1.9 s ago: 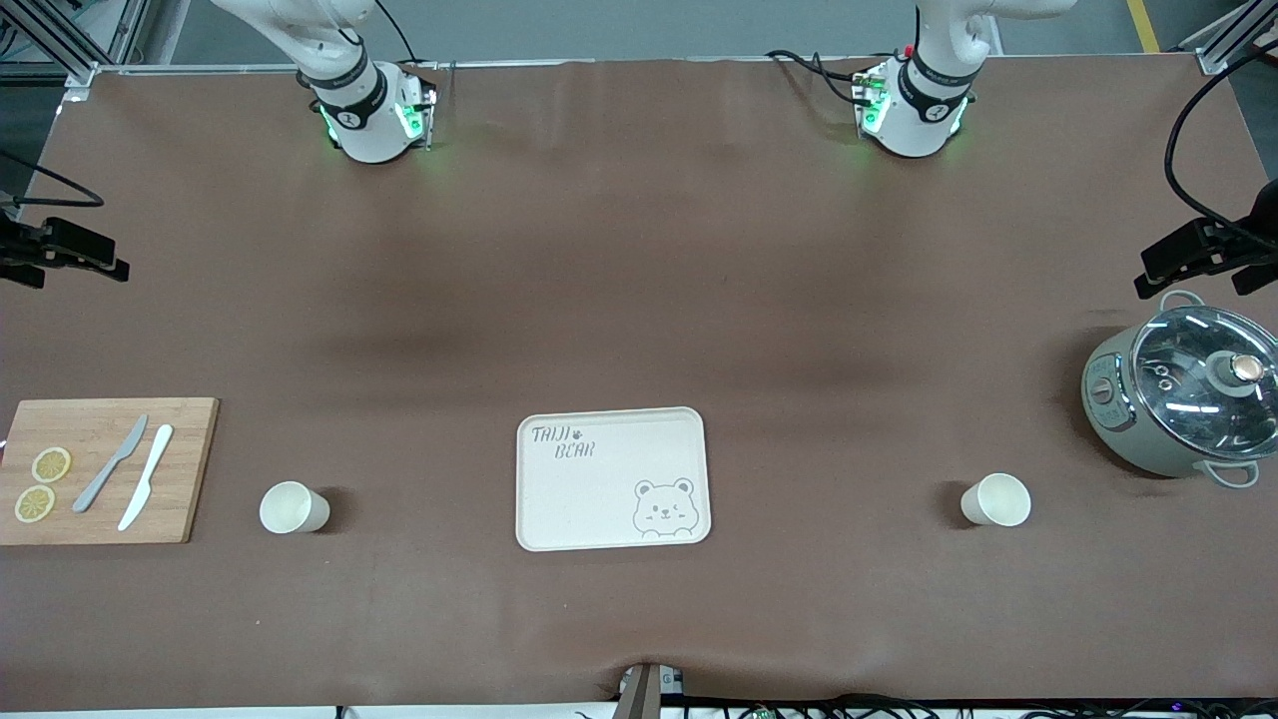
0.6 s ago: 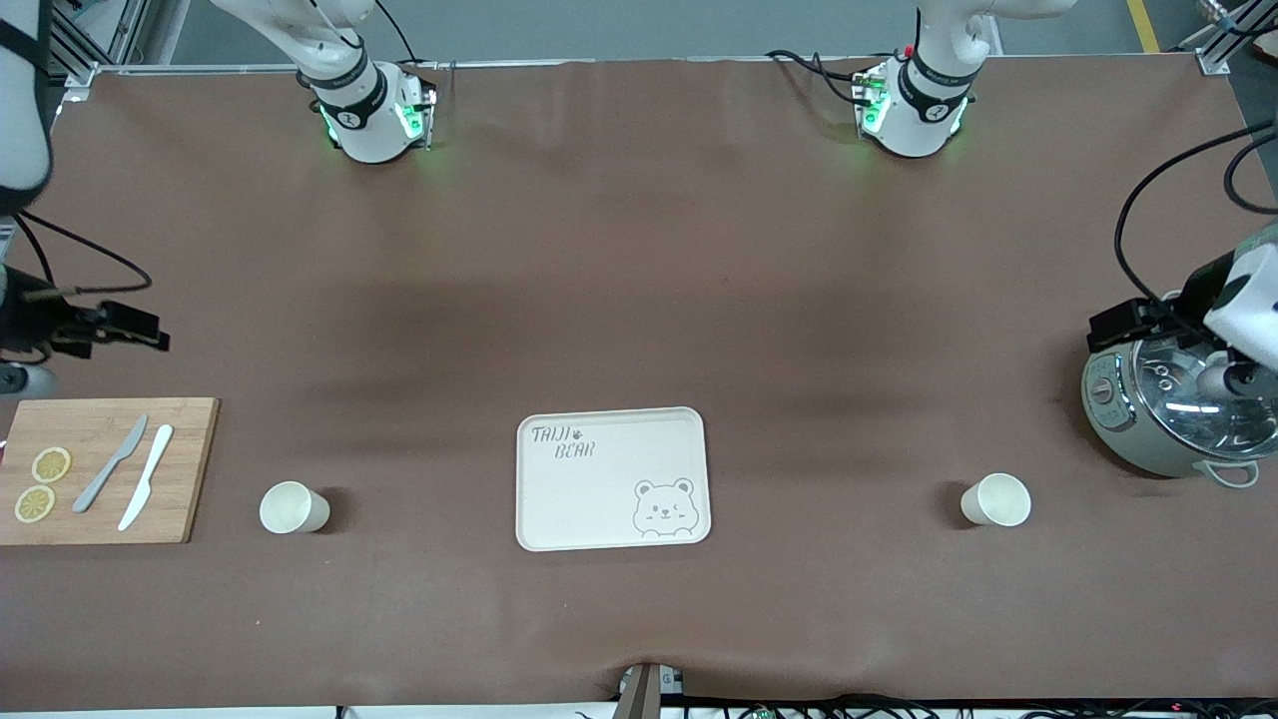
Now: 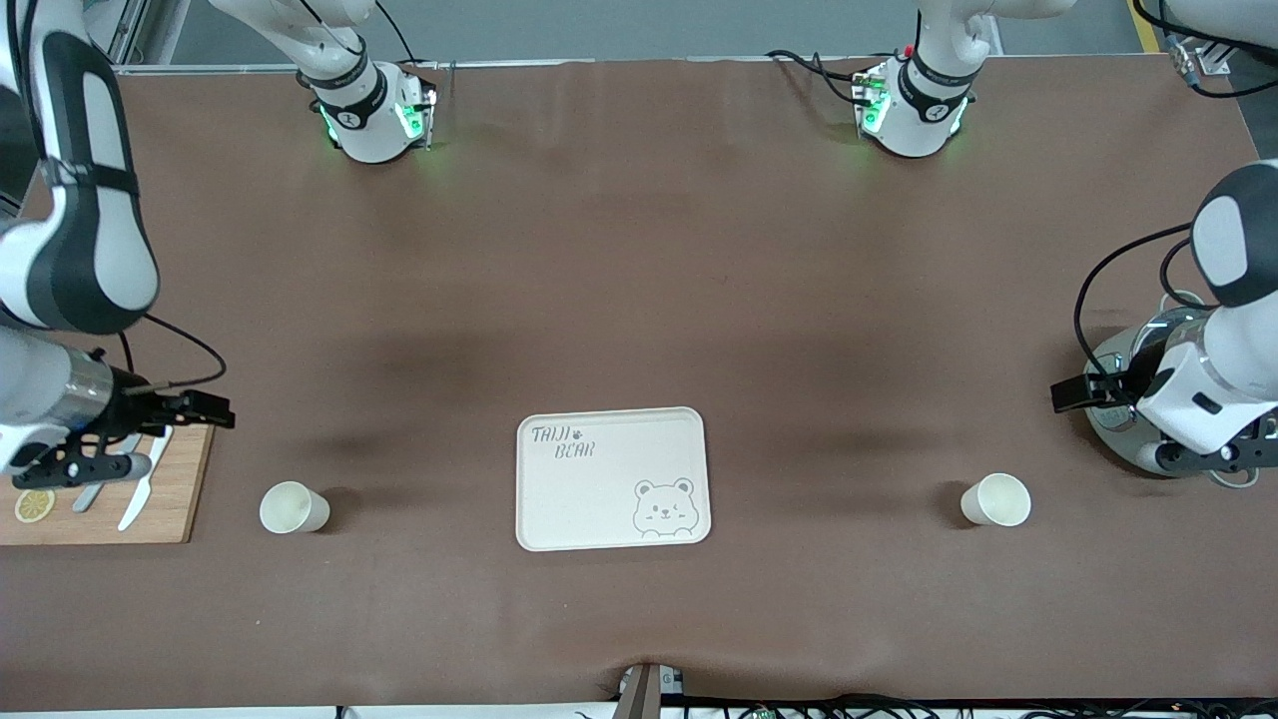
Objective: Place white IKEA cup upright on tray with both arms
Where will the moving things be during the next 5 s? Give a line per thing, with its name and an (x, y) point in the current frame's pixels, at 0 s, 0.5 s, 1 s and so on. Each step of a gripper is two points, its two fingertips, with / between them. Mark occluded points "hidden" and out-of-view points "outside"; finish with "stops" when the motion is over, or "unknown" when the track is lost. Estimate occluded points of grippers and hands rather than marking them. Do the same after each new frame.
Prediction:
white cup: (996, 499) (996, 499) (996, 499) (996, 499) (996, 499) (996, 499) (995, 499) (984, 510) (955, 515) (896, 508) (826, 493)
robot's left gripper: (1058, 406)/(1132, 402) (1037, 450)/(1107, 448) (1033, 482)/(1098, 479) (1009, 496)/(1070, 494) (990, 501)/(1049, 500) (995, 503)/(1026, 502) (1008, 504)/(1010, 504) (1007, 517)/(1009, 517) (970, 515)/(972, 514) (912, 507)/(914, 506) (832, 487)/(834, 486)
robot's right gripper: (167, 430)/(231, 422) (185, 465)/(244, 459) (203, 485)/(260, 479) (221, 499)/(277, 492) (236, 507)/(290, 501) (241, 510)/(295, 504) (241, 513)/(295, 508) (244, 514)/(295, 508) (269, 513)/(280, 512) (273, 514)/(276, 513) (278, 507)/(281, 507)

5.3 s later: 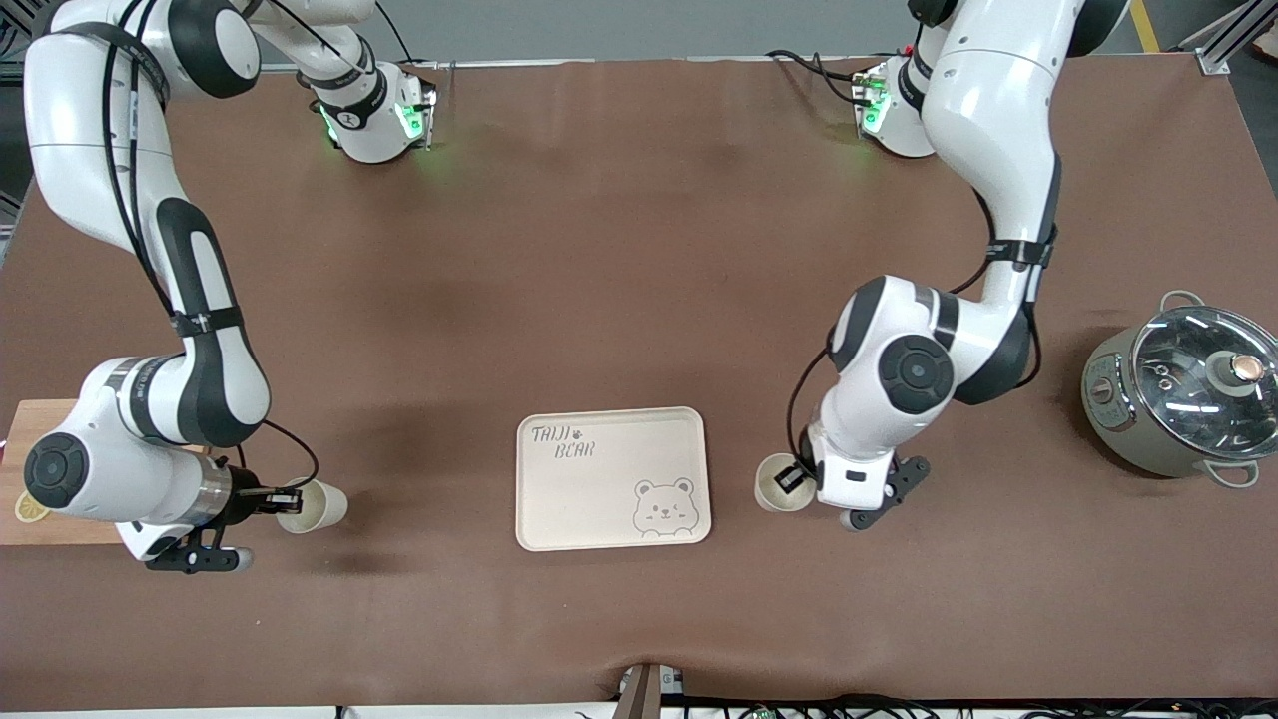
white cup: (311, 507) (382, 495) (453, 483) (521, 472) (529, 480) (537, 488) (551, 487) stops
white cup: (785, 481) (746, 465) (708, 449) (671, 433) stops
robot's left gripper: (795, 475)/(796, 474) (731, 451)/(732, 449) (693, 436)/(695, 434) (680, 426)/(681, 424) (674, 432)/(689, 418) (664, 448)/(701, 415) (689, 463)/(733, 426) (768, 454)/(820, 420) (844, 432)/(903, 405) (928, 403)/(993, 386) (992, 371)/(1063, 366)
robot's right gripper: (295, 507)/(297, 507) (355, 500)/(357, 500) (458, 469)/(460, 470) (512, 461)/(514, 462) (520, 472)/(522, 473) (528, 482)/(530, 484) (543, 479)/(545, 480) (544, 477)/(549, 480) (529, 471)/(559, 490) (488, 451)/(537, 478) (409, 349)/(475, 372)

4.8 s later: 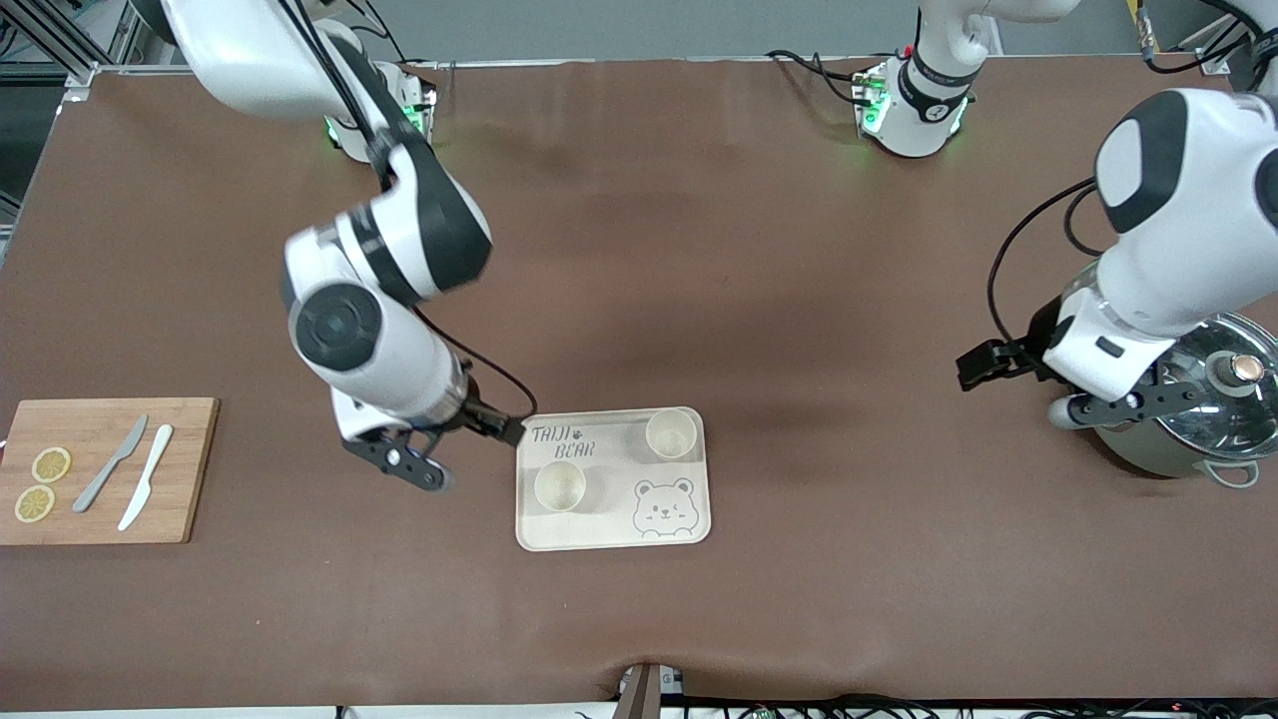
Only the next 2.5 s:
robot's left gripper: (963, 384)/(1032, 375) (1030, 352)/(1103, 350) (1089, 343)/(1169, 342) (1114, 325)/(1200, 323) stops
robot's right gripper: (454, 408)/(511, 435) (306, 255)/(384, 273) (79, 207)/(163, 211) (23, 237)/(106, 238) stops

